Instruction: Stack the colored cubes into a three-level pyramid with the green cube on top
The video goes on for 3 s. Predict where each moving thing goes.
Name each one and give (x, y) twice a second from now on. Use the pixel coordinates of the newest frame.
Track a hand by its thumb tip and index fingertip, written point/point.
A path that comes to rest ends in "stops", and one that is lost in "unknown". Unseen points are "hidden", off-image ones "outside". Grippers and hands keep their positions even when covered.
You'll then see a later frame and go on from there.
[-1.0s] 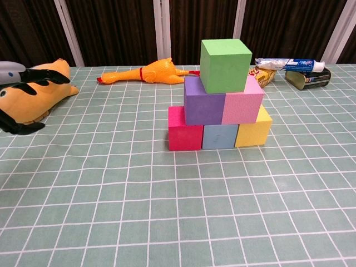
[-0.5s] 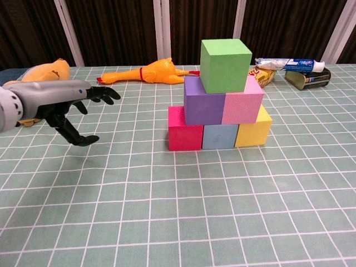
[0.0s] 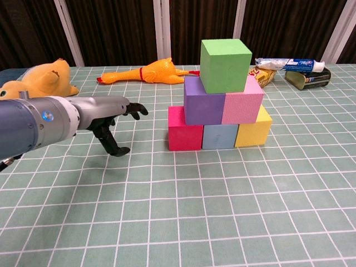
left robot hand: (130, 150)/(147, 113) (141, 152)/(157, 116) (139, 156)/(156, 120) (148, 159)/(164, 124) (153, 158)/(168, 123) (145, 152)/(161, 117) (105, 135)/(124, 85)

